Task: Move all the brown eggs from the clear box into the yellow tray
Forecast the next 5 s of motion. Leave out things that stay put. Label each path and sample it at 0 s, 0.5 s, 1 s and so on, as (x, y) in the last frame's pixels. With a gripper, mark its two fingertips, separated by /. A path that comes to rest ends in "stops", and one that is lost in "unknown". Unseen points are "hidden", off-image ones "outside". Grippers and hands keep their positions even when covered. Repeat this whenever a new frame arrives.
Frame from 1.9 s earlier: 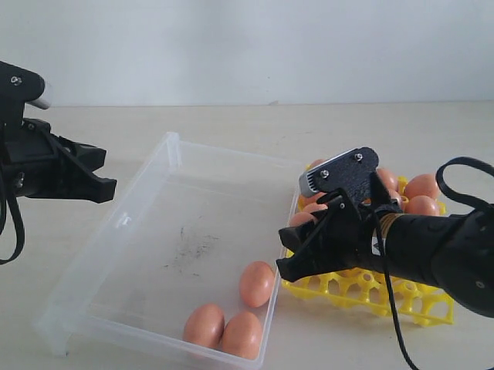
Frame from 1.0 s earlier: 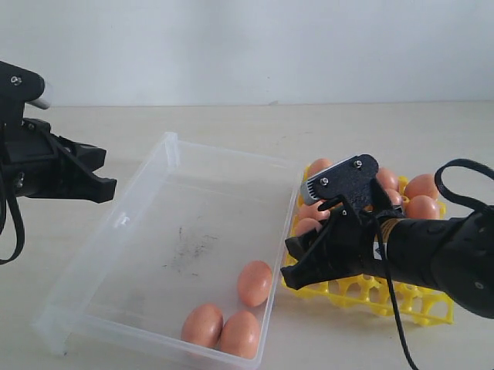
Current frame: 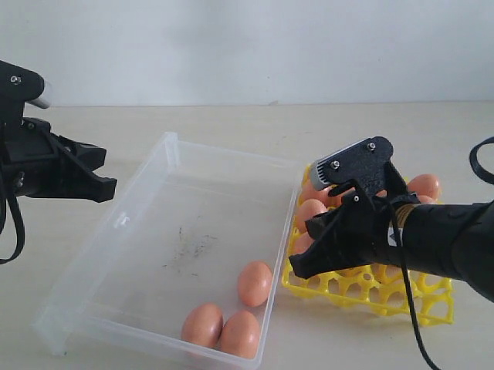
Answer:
brown egg: (255, 284) (255, 284) (255, 284) (255, 284) (255, 285) (255, 292) (246, 269) (243, 185) (313, 197) (359, 217) (352, 228)
brown egg: (202, 328) (202, 328) (203, 328) (203, 328) (205, 328) (208, 330) stops
brown egg: (240, 336) (240, 336) (241, 336) (241, 336) (242, 336) (247, 338) stops
robot's left gripper: (97, 155)/(100, 156) (98, 153)/(100, 154) (91, 168)/(94, 169) stops
robot's right gripper: (315, 227)/(316, 227) (280, 204)/(280, 204) (205, 223)/(209, 222) (218, 269)/(259, 254) (224, 292)/(265, 277) (226, 307)/(266, 291) (227, 294)/(255, 277) (209, 169)/(239, 152) (314, 207)/(346, 194) (352, 223)/(386, 212) (340, 241)/(372, 229)

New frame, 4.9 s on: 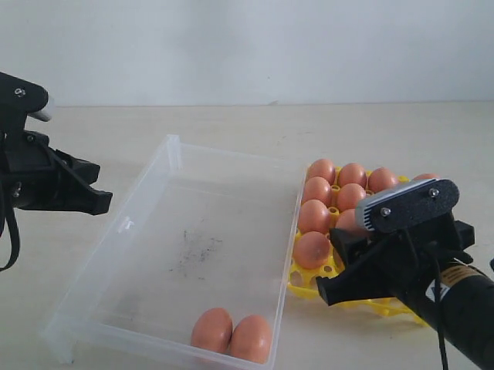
brown egg: (352, 227) (352, 235) (352, 237) (350, 237) (351, 255) stops
brown egg: (211, 332) (211, 332) (211, 332) (211, 332) (211, 332) (211, 332) (211, 332) (211, 332) (209, 332) (198, 332) (187, 329)
robot's left gripper: (91, 170)/(93, 172) (91, 171)/(93, 172) (91, 171)/(93, 172) (91, 171)/(93, 172) (91, 171)/(93, 172) (92, 171)/(95, 172) (145, 157)/(148, 159) (172, 285)/(176, 290) (190, 272)/(223, 293) (192, 304)/(224, 322) (190, 324)/(215, 339)
robot's right gripper: (340, 236)/(372, 224) (340, 243)/(372, 231) (339, 245)/(371, 233) (336, 246)/(368, 233) (327, 249)/(373, 230) (353, 204)/(377, 197) (377, 179)/(377, 179) (358, 239)/(358, 239) (358, 246)/(358, 246) stops

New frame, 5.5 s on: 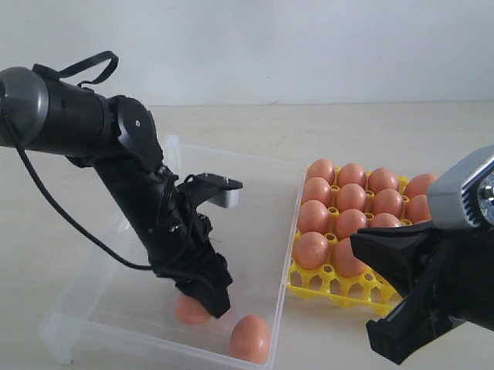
brown egg: (194, 306) (288, 259) (381, 212) (401, 230) (412, 240) (410, 239) (406, 243) (399, 252) (392, 261) (389, 264) (388, 263)
robot's left gripper: (202, 293)/(223, 310) (312, 146)/(333, 161) (385, 197)/(397, 225) (415, 219)/(428, 245) (411, 224)/(426, 248) (410, 224)/(425, 248) (410, 224)/(425, 248) (407, 223)/(422, 247) (406, 221)/(424, 249) (377, 189)/(378, 191) (221, 257)/(223, 258)
robot's right gripper: (358, 246)/(358, 246) (361, 226)/(361, 226) (423, 130)/(424, 130) outside outside outside outside outside outside outside outside

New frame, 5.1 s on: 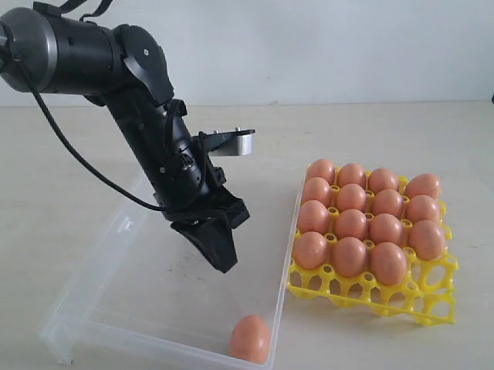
brown egg: (250, 340) (250, 340) (254, 320) (257, 299) (260, 243) (313, 195) (387, 206) (425, 252) (433, 261) (433, 262) (435, 267)
robot's left gripper: (226, 265)/(231, 267) (226, 295)/(258, 299) (236, 328)/(270, 332) (245, 317)/(269, 324) (252, 213)/(276, 221) (293, 151)/(317, 158) (401, 185)/(427, 198) (440, 222)/(466, 239) (426, 229)/(452, 244) (424, 232)/(448, 249) (427, 233)/(451, 252)
robot's right gripper: outside (492, 95)/outside (492, 98)/(492, 98) (490, 99)/(491, 99) (488, 102)/(488, 102) (489, 101)/(489, 101) outside stops

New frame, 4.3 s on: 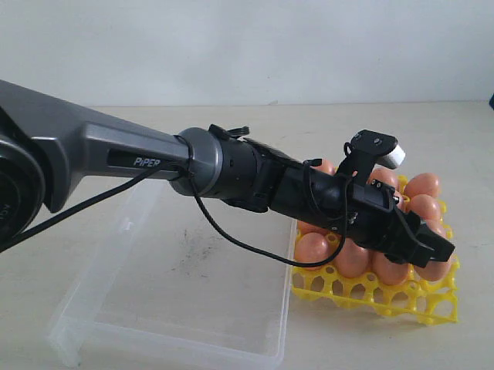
brown egg: (433, 261) (434, 265) (435, 269) stops
robot's left gripper: (424, 232)/(448, 249) (427, 234)/(451, 252) (427, 227)/(454, 246) (424, 209)/(426, 211) (299, 119)/(302, 121) (207, 165)/(210, 167) (205, 162)/(207, 164) (8, 98)/(12, 99) outside outside outside

